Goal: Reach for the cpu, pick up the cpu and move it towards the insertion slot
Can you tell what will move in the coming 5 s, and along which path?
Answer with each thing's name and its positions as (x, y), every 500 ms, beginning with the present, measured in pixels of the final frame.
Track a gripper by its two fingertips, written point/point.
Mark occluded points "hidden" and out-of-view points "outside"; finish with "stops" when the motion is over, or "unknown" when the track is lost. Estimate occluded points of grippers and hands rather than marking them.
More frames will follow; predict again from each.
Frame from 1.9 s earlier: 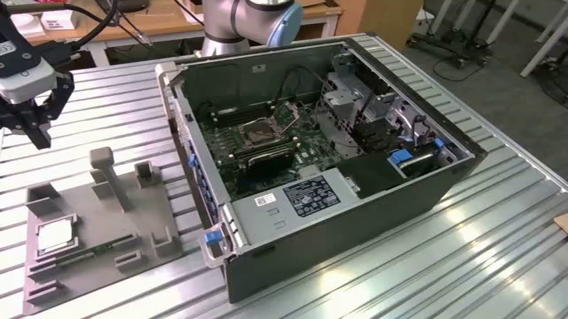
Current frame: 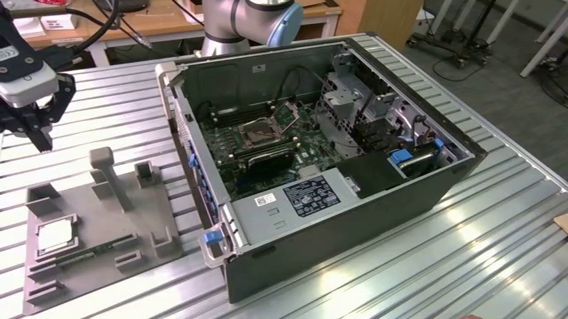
robot gripper: (42, 151)/(49, 149) (43, 152)/(50, 150) (43, 153)/(50, 151) (44, 154)/(51, 152) (45, 155)/(52, 153) (45, 155)/(53, 153) (46, 156)/(53, 154) (47, 158)/(54, 156) (47, 160)/(54, 158) stops

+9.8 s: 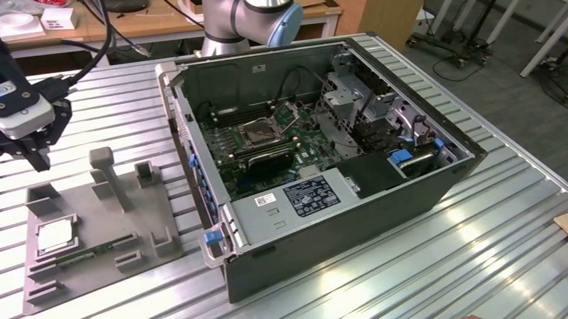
robot gripper: (40, 171)/(47, 169) (37, 173)/(44, 170) (35, 174)/(42, 172) (34, 176)/(42, 174) (34, 176)/(41, 174) (34, 177)/(41, 175) (34, 177)/(41, 175) (34, 178)/(41, 175) (33, 181)/(40, 178) (33, 184)/(40, 181) (32, 186)/(39, 183)

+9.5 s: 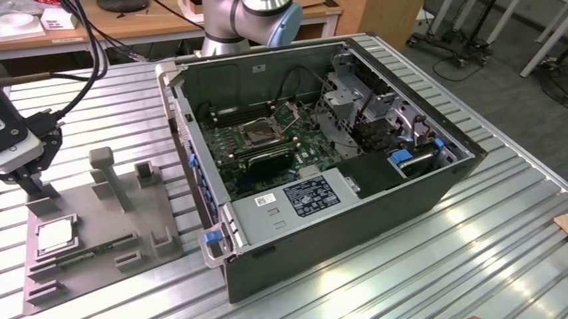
robot gripper: (33, 195)/(40, 192) (33, 197)/(40, 194) (34, 198)/(41, 196) (34, 200)/(41, 197) (34, 202)/(41, 199) (34, 204)/(41, 202) (34, 207)/(41, 204) (34, 209)/(41, 206) stops

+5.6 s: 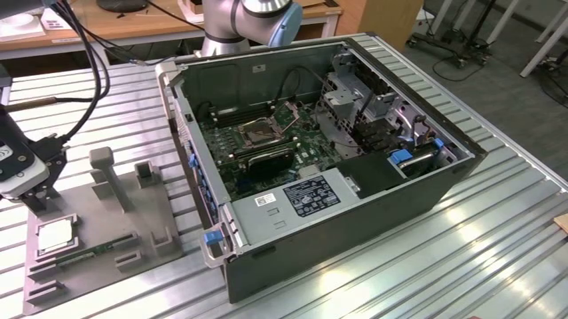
robot gripper: (36, 212)/(44, 209) (37, 212)/(44, 210) (37, 214)/(44, 211) (37, 215)/(44, 213) (37, 217)/(44, 215) (37, 219)/(44, 217) (38, 220)/(45, 218) (38, 222)/(45, 219) stops

